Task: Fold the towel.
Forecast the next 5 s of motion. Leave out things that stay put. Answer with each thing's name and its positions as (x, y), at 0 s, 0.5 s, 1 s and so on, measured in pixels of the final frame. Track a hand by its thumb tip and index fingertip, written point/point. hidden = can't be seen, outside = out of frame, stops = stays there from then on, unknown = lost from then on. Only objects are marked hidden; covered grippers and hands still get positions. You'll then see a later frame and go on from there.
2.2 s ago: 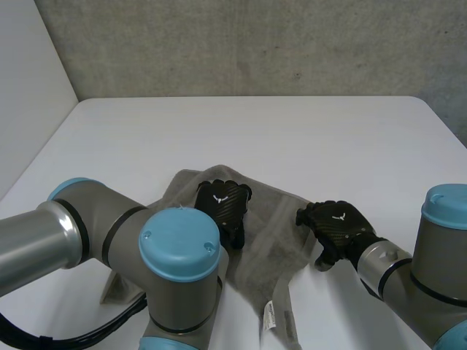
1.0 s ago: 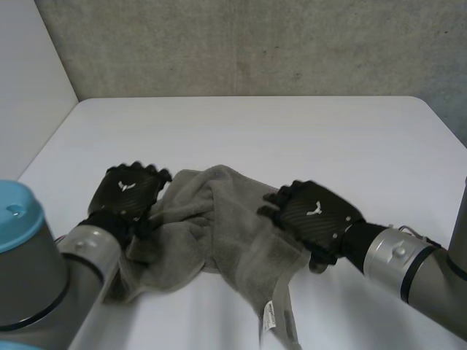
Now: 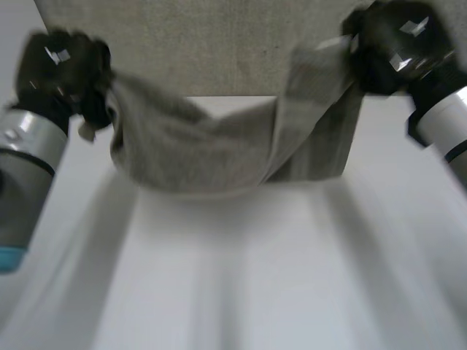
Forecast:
gray towel: (235, 131) (246, 144) (242, 169) (236, 188) (238, 212) (238, 212) (239, 212) (242, 212) (244, 174) (254, 186) (256, 177)
left robot hand: (105, 120)/(109, 79) (124, 112)/(125, 74) (148, 153)/(152, 123) (145, 187)/(158, 144) (144, 220)/(167, 159) (161, 254)/(189, 189) (170, 248)/(192, 199) (163, 253)/(180, 210) (132, 201)/(147, 167) (141, 164)/(154, 136) (149, 139)/(163, 117)
right robot hand: (360, 82)/(349, 42) (374, 79)/(364, 55) (350, 131)/(336, 117) (351, 172)/(327, 142) (347, 207)/(309, 153) (325, 236)/(287, 201) (336, 230)/(305, 203) (370, 219)/(347, 193) (414, 156)/(396, 127) (402, 129)/(384, 105) (386, 121)/(368, 101)

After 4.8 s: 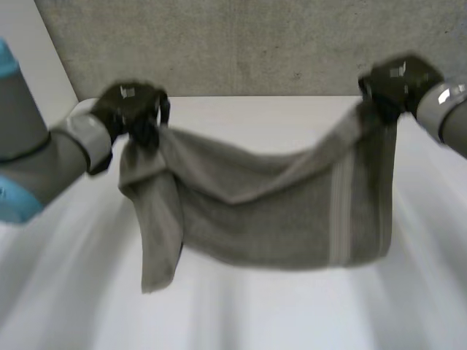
gray towel: (261, 201) (248, 140) (235, 176) (253, 175) (263, 182) (263, 182) (263, 182) (263, 182) (263, 182) (263, 181) (264, 178)
left robot hand: (152, 145)/(164, 122) (145, 130)/(161, 109) (147, 235)/(171, 188) (127, 223)/(148, 180) (138, 233)/(161, 193) (142, 234)/(163, 197) (142, 231)/(161, 196) (143, 232)/(163, 196) (145, 239)/(169, 198) (145, 237)/(169, 197) (142, 224)/(162, 193)
right robot hand: (387, 120)/(368, 101) (385, 124)/(368, 101) (374, 211)/(354, 184) (426, 194)/(409, 167) (439, 195)/(423, 169) (438, 196)/(422, 171) (437, 199)/(420, 173) (436, 201)/(420, 174) (436, 201)/(420, 175) (438, 199)/(421, 172) (442, 193)/(425, 166)

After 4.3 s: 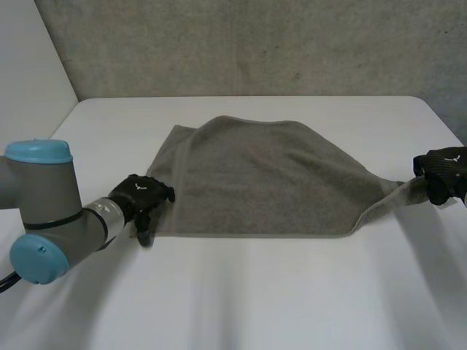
gray towel: (263, 182) (264, 179) (265, 175) (266, 172) (269, 188) (270, 182) (266, 115) (263, 159) (260, 204) (260, 212) (261, 210)
left robot hand: (146, 243)/(172, 199) (143, 229)/(165, 195) (141, 216)/(158, 191) (138, 203)/(151, 187) (123, 165)/(133, 148) (111, 119)/(119, 99) (110, 66)/(118, 43) (110, 124)/(118, 102) (110, 182)/(118, 162) (122, 192)/(130, 156) (138, 191)/(146, 134)
right robot hand: (436, 201)/(420, 175) (441, 195)/(423, 168) (445, 190)/(427, 162) (449, 184)/(431, 155) (446, 159)/(426, 135) (441, 125)/(420, 101) (432, 75)/(414, 43) (432, 131)/(413, 102) (432, 186)/(411, 162) (425, 185)/(407, 148) (416, 171)/(402, 117)

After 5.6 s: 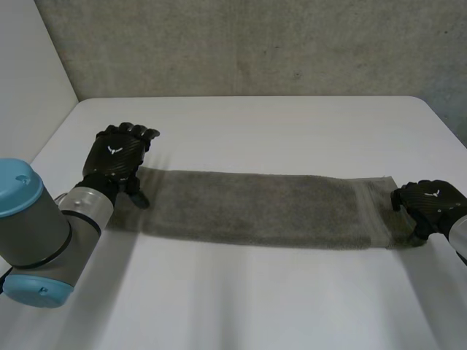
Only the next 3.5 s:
gray towel: (261, 210) (281, 208) (305, 215) (291, 220) (285, 221) (283, 220) (259, 221) (253, 221)
left robot hand: (145, 205)/(158, 134) (145, 206)/(157, 134) (139, 183)/(147, 104) (155, 180)/(165, 100) (207, 211)/(224, 139) (219, 236)/(239, 165) (175, 203)/(182, 128) (210, 211)/(220, 132)
right robot hand: (414, 241)/(396, 208) (449, 232)/(435, 207) (369, 166)/(349, 137) (271, 205)/(242, 170) (344, 248)/(317, 206) (366, 236)/(350, 204) (244, 261)/(225, 242) (270, 235)/(247, 189)

